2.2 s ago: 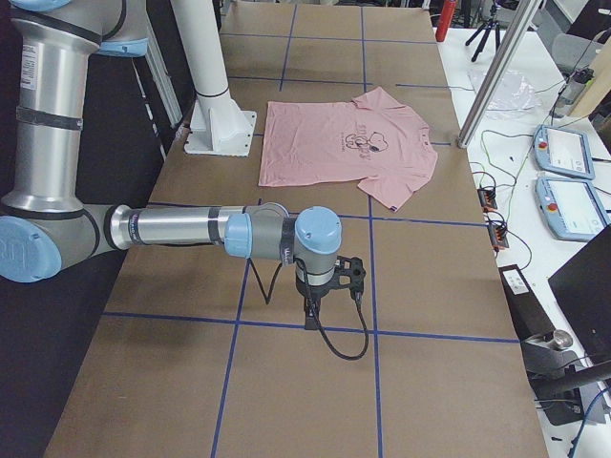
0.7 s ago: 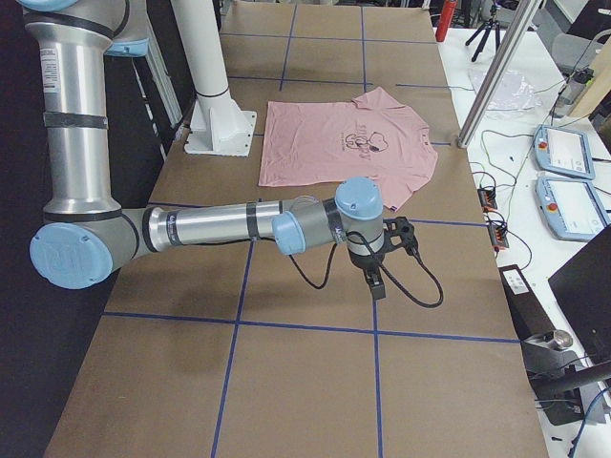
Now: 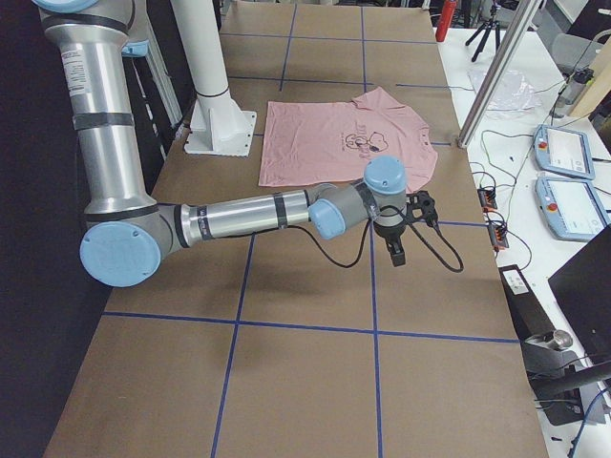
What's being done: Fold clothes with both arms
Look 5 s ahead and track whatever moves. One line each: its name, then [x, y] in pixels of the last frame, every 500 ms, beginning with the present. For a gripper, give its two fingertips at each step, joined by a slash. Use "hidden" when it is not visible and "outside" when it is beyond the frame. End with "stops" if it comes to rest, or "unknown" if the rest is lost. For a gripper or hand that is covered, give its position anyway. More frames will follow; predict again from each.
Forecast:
robot's right gripper: [387, 234]/[397, 263] [400, 200]/[406, 223] [405, 189]/[407, 207] [397, 193]/[399, 208] [396, 199]/[397, 212] [394, 201]/[396, 214] [394, 203]/[395, 214] [395, 207]/[395, 207] [399, 188]/[399, 188] [392, 159]/[392, 159] [390, 151]/[389, 155]

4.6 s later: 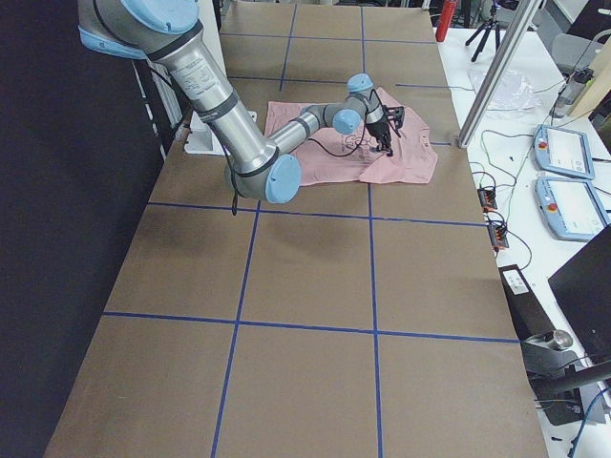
robot's left gripper: outside outside outside/[375, 2] [384, 8]/[374, 16] [382, 29]/[376, 36] [376, 68]/[375, 74] [378, 86]/[378, 90] stops
robot's right gripper: [390, 156]/[390, 156] [391, 149]/[389, 156] [399, 141]/[399, 157] [410, 161]/[417, 181] [403, 213]/[417, 238] [399, 225]/[412, 252] stops

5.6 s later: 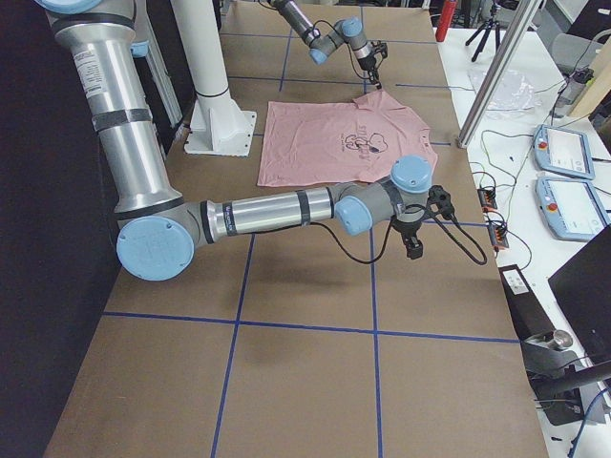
robot's left gripper: [380, 90]/[380, 90] [380, 84]/[380, 84] [381, 97]/[381, 97] [388, 110]/[388, 110] [386, 103]/[387, 112] [364, 85]/[361, 95] [327, 83]/[322, 90] [299, 90]/[296, 97] [282, 96]/[280, 103] [275, 100]/[274, 105] [274, 102]/[273, 105]
robot's right gripper: [398, 227]/[411, 254] [398, 226]/[411, 253] [399, 226]/[411, 253] [398, 226]/[411, 253] [399, 220]/[410, 247] [369, 183]/[375, 208] [316, 159]/[316, 182] [283, 159]/[280, 179] [269, 156]/[266, 176] stops

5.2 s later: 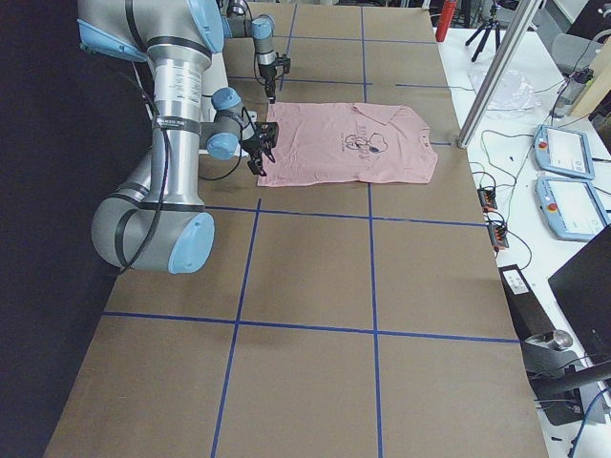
robot's right gripper: [269, 156]/[265, 176] [269, 156]/[265, 176] [269, 157]/[265, 177] [269, 158]/[265, 177] [271, 156]/[267, 175] [276, 164]/[273, 177] [275, 173]/[272, 186] [274, 176]/[271, 188] [269, 177]/[267, 187] [267, 179]/[265, 186] [267, 184]/[267, 184]

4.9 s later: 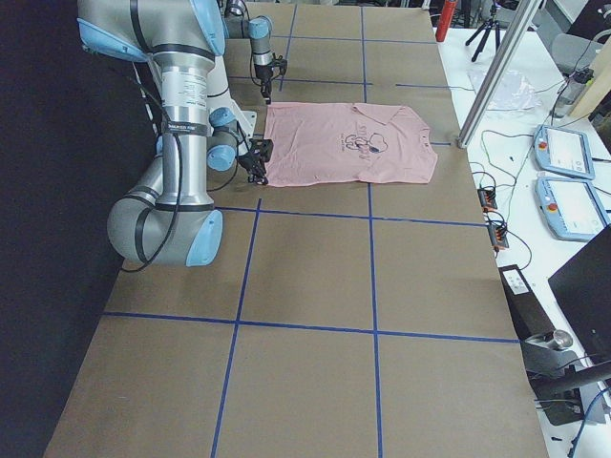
pink printed T-shirt: [347, 144] [345, 143] [331, 138] [328, 138] [338, 144] [341, 142] [348, 144] stops
robot's left gripper: [269, 106]/[269, 106] [269, 102]/[269, 102] [268, 63]/[268, 63] [276, 44]/[276, 44] [312, 54]/[312, 54] [343, 69]/[343, 69] [368, 83]/[368, 84] [385, 86]/[383, 93] [380, 77]/[376, 88] [349, 81]/[345, 90] [325, 99]/[323, 104]
robot's right gripper: [266, 184]/[266, 184] [266, 177]/[265, 177] [253, 139]/[253, 139] [258, 126]/[258, 126] [301, 120]/[301, 120] [341, 134]/[341, 134] [373, 150]/[373, 150] [399, 165]/[400, 173] [395, 163]/[398, 180] [389, 164]/[392, 182] [389, 163]/[392, 181]

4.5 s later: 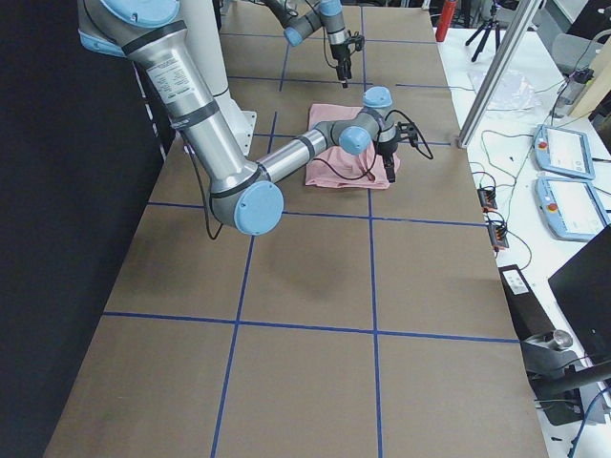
pink printed T-shirt: [350, 147] [350, 147] [350, 147] [350, 147] [350, 147] [350, 147] [350, 146] [350, 145] [358, 134] [370, 117] [376, 113]
robot's left gripper: [350, 81]/[346, 89] [325, 98]/[324, 104] [316, 104]/[315, 110] [314, 107]/[313, 111] [314, 107]/[313, 111] [314, 107]/[313, 112] [314, 109]/[314, 110] [319, 105]/[319, 105] [348, 87]/[348, 87] [392, 78]/[392, 78] [414, 79]/[413, 80]

